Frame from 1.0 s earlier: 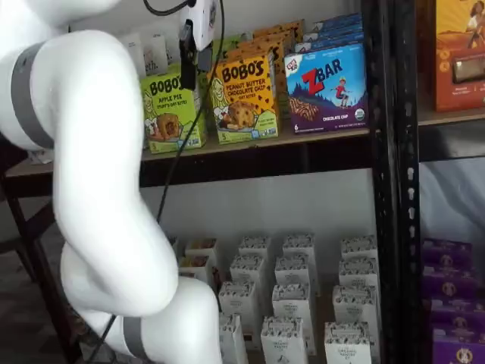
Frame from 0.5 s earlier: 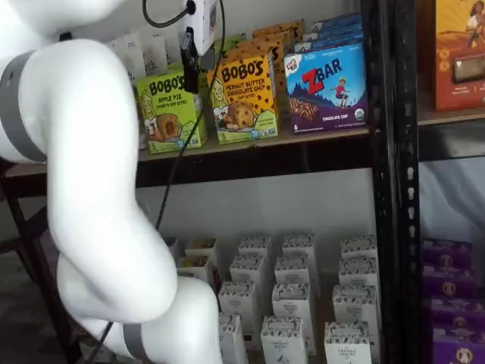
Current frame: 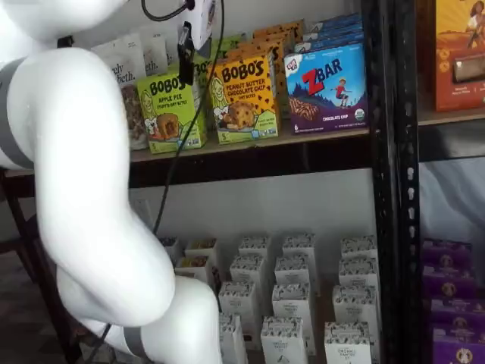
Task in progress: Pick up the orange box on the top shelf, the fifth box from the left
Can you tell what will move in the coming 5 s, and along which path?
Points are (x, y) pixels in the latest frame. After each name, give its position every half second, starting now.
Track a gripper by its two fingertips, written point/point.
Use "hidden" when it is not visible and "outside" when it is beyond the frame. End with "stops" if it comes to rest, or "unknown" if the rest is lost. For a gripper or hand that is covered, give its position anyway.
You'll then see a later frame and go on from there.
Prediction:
gripper: (189, 81)/(205, 57) (200, 73)/(215, 46) (215, 71)/(229, 45) (230, 74)/(242, 48) (235, 79)/(246, 54) (239, 84)/(250, 61) (240, 89)/(250, 66) (239, 91)/(249, 69) (239, 90)/(247, 72) stops

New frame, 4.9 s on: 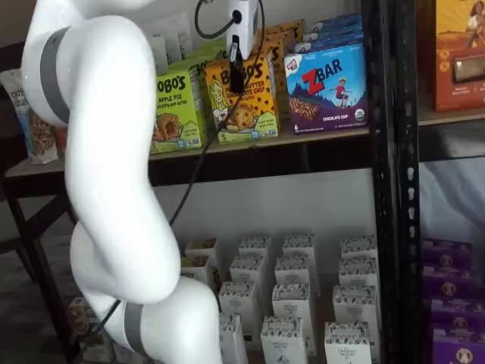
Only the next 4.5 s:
orange Bobo's peanut butter chocolate chip box: (242, 98) (242, 98) (242, 98) (242, 97) (241, 96) (239, 93) (234, 86) (228, 79) (213, 79) (206, 88)
gripper: (240, 89)/(247, 73) (241, 88)/(248, 73) (240, 89)/(247, 73) (239, 89)/(244, 76) (238, 89)/(243, 78) (237, 85)/(242, 74) (235, 76)/(240, 67) (225, 64)/(231, 57) (208, 64)/(215, 57) (201, 74)/(208, 65)

